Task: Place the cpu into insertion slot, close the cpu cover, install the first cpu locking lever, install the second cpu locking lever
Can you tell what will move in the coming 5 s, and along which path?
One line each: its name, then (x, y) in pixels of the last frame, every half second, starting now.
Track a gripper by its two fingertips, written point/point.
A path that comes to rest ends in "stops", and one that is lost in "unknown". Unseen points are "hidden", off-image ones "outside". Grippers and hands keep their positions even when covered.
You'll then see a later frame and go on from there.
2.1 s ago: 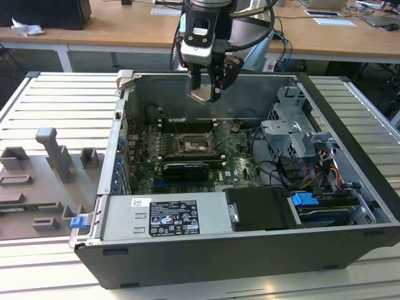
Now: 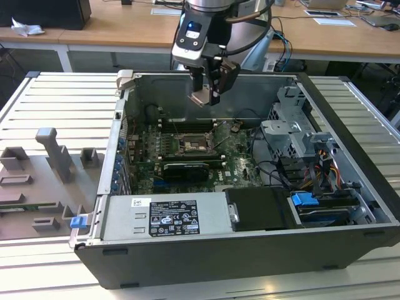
silver CPU chip: (202, 97) (202, 97) (202, 98) (202, 99) (202, 99) (202, 100) (202, 101) (202, 102) (201, 103) stops
gripper: (212, 106)/(199, 94) (212, 106)/(199, 95) (212, 107)/(200, 95) (212, 107)/(200, 96) (212, 108)/(200, 96) (212, 109)/(201, 97) (211, 110)/(201, 98) (210, 111)/(200, 99) (210, 112)/(199, 100) (209, 113)/(199, 101) (208, 116)/(198, 103)

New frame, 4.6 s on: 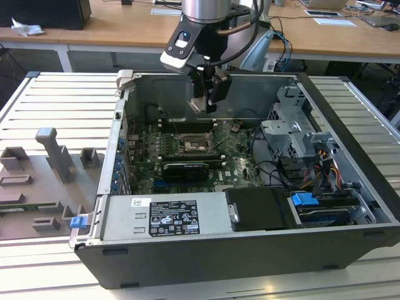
silver CPU chip: (201, 104) (200, 106) (200, 112) (199, 115) (199, 117) (199, 118) (199, 119) (198, 122) (197, 124) (196, 127) (196, 129)
gripper: (209, 113)/(199, 101) (208, 116)/(198, 104) (207, 122)/(199, 109) (206, 125)/(199, 112) (206, 126)/(199, 113) (206, 127)/(199, 114) (206, 128)/(199, 115) (205, 130)/(198, 117) (204, 133)/(198, 120) (202, 137)/(198, 123) (202, 140)/(198, 126)

